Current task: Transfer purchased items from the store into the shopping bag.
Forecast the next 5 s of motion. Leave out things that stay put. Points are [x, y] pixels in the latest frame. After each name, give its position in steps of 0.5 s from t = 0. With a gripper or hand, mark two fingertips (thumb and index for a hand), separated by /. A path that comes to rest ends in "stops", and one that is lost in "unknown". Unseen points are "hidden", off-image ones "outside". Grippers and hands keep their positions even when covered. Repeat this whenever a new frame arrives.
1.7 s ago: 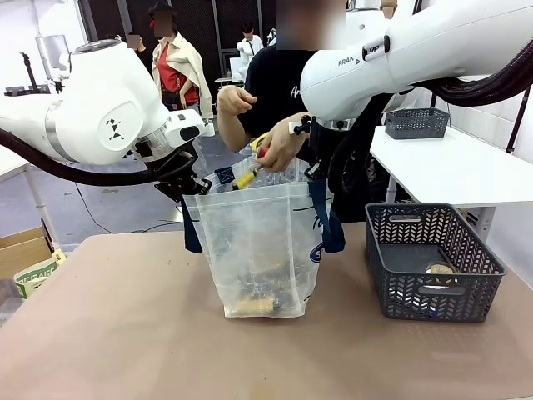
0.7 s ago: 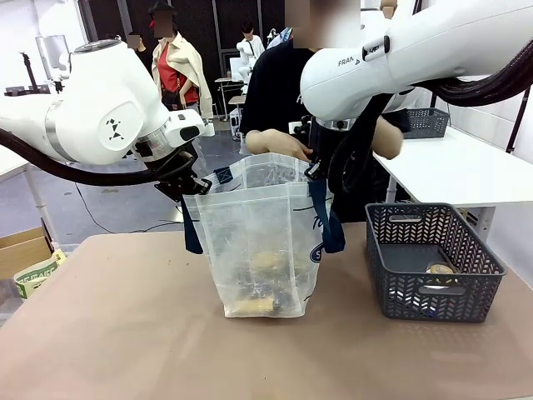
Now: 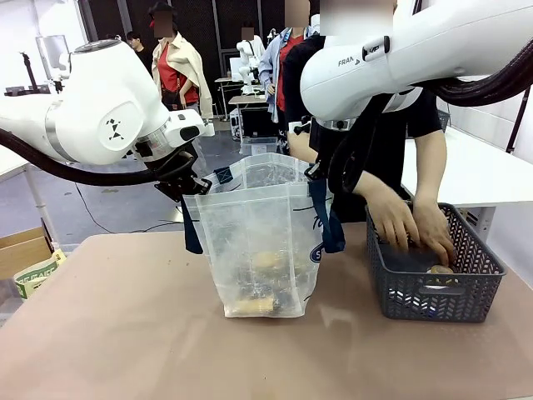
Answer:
beige tape roll: [440, 275] [433, 276] [425, 274] [408, 232] hidden [258, 144] hidden hidden [297, 285] stops
white marker with blue cap: [412, 303] [420, 294] [426, 277] [412, 221] hidden [248, 135] [249, 168] [263, 242] [277, 296] stops
thin black pen: [447, 260] hidden hidden hidden [380, 173] [283, 128] hidden hidden hidden hidden hidden
hand on the left: [410, 231]/[419, 245] [424, 256]/[420, 268] [435, 268]/[426, 278] [419, 224]/[418, 236] [317, 148]/[317, 157] [254, 133]/[245, 147] [256, 166]/[242, 179] [266, 152]/[257, 162] [276, 160]/[272, 169] outside outside
hand on the right: [424, 248]/[446, 264] [430, 254]/[449, 267] [436, 259]/[451, 269] [431, 230]/[442, 239] [375, 159]/[384, 168] [278, 123]/[272, 137] [267, 160]/[268, 172] [261, 182]/[266, 193] [380, 209]/[385, 219] [380, 209]/[385, 219] [379, 205]/[386, 213]

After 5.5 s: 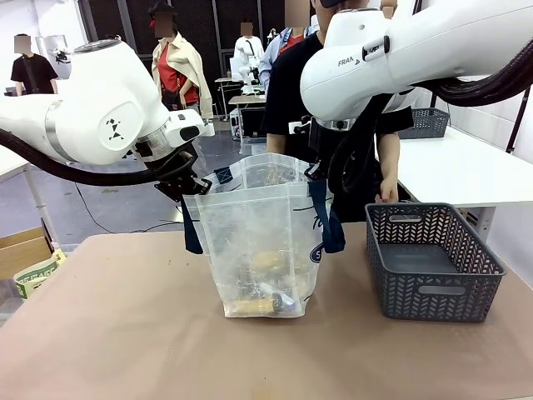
translucent shopping bag with navy handles: [261, 236] [261, 236] [261, 236] [261, 236] [262, 237] [263, 239] [266, 241] [267, 247] stops
dark gray plastic basket: [431, 262] [429, 253] [430, 235] [441, 183] [458, 162] [477, 162] [486, 162] stops
hand on the left: outside outside outside outside [326, 233]/[331, 242] [326, 233]/[331, 242] [324, 233]/[330, 242] [316, 233]/[322, 242] [314, 233]/[320, 242] [316, 232]/[321, 242] [321, 228]/[328, 238]
hand on the right: [377, 199]/[386, 203] [387, 198]/[393, 207] [394, 190]/[399, 203] [397, 159]/[396, 173] [416, 145]/[413, 161] [442, 146]/[439, 163] [452, 148]/[446, 165] [370, 176]/[371, 185] outside outside outside
robot's left gripper: [201, 214]/[200, 214] [201, 214]/[200, 214] [201, 214]/[200, 214] [202, 214]/[201, 214] [212, 212]/[211, 212] [217, 213]/[217, 213] [227, 213]/[226, 213] [237, 208]/[236, 208] [239, 208]/[238, 208] [251, 210]/[251, 210] [255, 211]/[254, 211]
robot's right gripper: [326, 204]/[326, 204] [326, 204]/[326, 204] [326, 204]/[326, 204] [325, 204]/[325, 204] [307, 205]/[307, 205] [301, 205]/[301, 205] [293, 207]/[293, 207] [281, 207]/[280, 207] [279, 207]/[279, 207] [275, 208]/[275, 208] [275, 204]/[275, 204]

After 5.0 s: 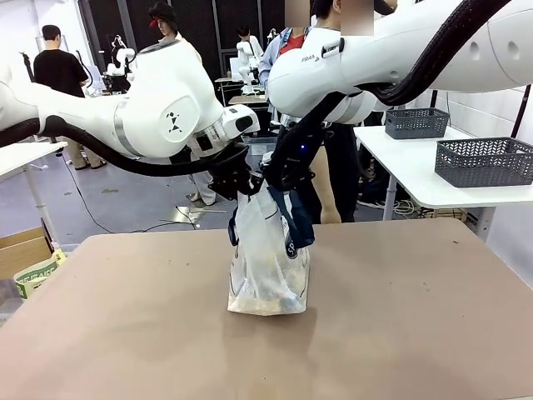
dark gray plastic basket: [416, 123] [416, 123] [430, 131] [443, 139] [451, 143] stops
hand on the left: [321, 228]/[328, 238] [322, 227]/[329, 237] [323, 227]/[330, 237] [324, 227]/[330, 237] [322, 227]/[329, 237] [323, 227]/[329, 237] [326, 228]/[332, 238] [324, 228]/[330, 238] [324, 228]/[330, 238] [331, 228]/[337, 238] [340, 228]/[346, 238]
hand on the right: outside [391, 111]/[394, 114] [409, 120]/[410, 125] [427, 129]/[427, 137] [438, 135]/[437, 143] [418, 126]/[420, 135] outside outside outside outside outside
robot's left gripper: [255, 211]/[254, 211] [261, 208]/[260, 208] [270, 197]/[254, 199] [276, 185]/[247, 191] [278, 190]/[248, 196] [280, 207]/[250, 210] [274, 211]/[254, 210] [266, 210]/[261, 210] stops
robot's right gripper: [275, 204]/[275, 204] [274, 205]/[274, 205] [274, 206]/[273, 206] [273, 206]/[273, 206] [273, 206]/[272, 206] [272, 206]/[272, 206] [272, 207]/[272, 207] [271, 207]/[271, 207] [271, 207]/[271, 207] [277, 205]/[266, 203] [292, 184]/[270, 178]

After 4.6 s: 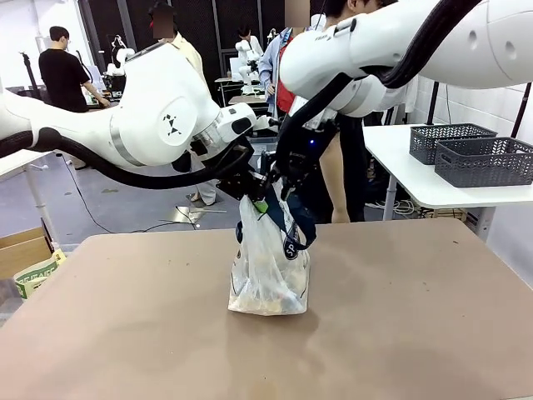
translucent shopping bag with navy handles: [272, 245] [272, 245] [272, 245] [272, 245] [272, 245] [272, 245] [251, 235] [220, 217] [185, 212] [150, 211] [115, 209]
white marker with blue cap: [279, 295] [279, 295] [279, 295] [279, 295] [279, 295] [279, 295] [257, 287] [232, 265] [197, 261] [161, 261] [124, 262]
hand on the left: [332, 228]/[339, 238] [341, 228]/[348, 238] [350, 230]/[355, 240] [351, 231]/[356, 241] [347, 232]/[351, 242] [340, 230]/[343, 240] [317, 216]/[321, 226] [312, 214]/[315, 223] stops
robot's left gripper: [265, 211]/[264, 211] [265, 211]/[264, 210] [265, 211]/[264, 210] [265, 211]/[264, 210] [265, 210]/[264, 210] [265, 210]/[264, 210] [245, 202]/[244, 201] [213, 174]/[211, 174] [157, 152]/[156, 152] [95, 158]/[94, 158] [89, 170]/[88, 170]
robot's right gripper: [280, 202]/[266, 199] [298, 182]/[273, 175] [342, 188]/[334, 189] [351, 163]/[353, 181] [341, 158]/[340, 174] stops

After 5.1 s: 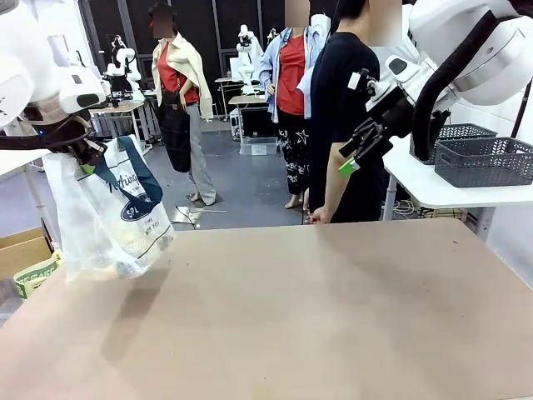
translucent shopping bag with navy handles: [107, 209] [87, 213] [79, 220] [80, 229] [80, 238] stops
white marker with blue cap: [117, 262] [98, 264] hidden hidden hidden hidden hidden hidden hidden hidden hidden
hand on the left: [309, 217]/[312, 223] [310, 218]/[314, 224] [311, 219]/[315, 224] [313, 219]/[316, 225] [314, 219]/[317, 225] [315, 218]/[320, 226] [328, 224]/[332, 233] outside outside outside outside
robot's left gripper: [89, 170]/[88, 170] [76, 176]/[75, 176] [51, 182]/[49, 182] [56, 201]/[54, 200] [59, 205]/[58, 204] [62, 206]/[54, 203] [69, 205]/[42, 199] [78, 191]/[38, 183] [88, 181]/[48, 174] [88, 181]/[48, 174] [114, 180]/[86, 174]

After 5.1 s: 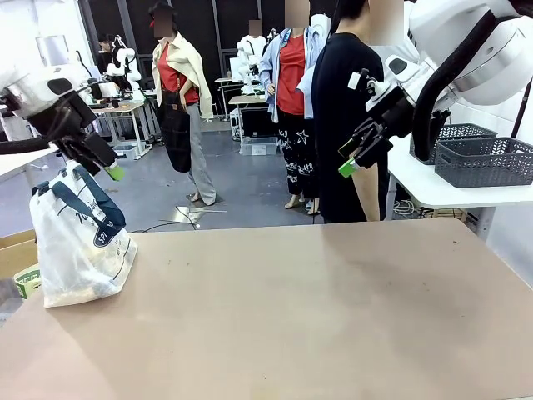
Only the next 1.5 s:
robot's left gripper: [119, 179]/[96, 174] [124, 189]/[124, 182] [130, 184]/[136, 172] [134, 182]/[140, 170]

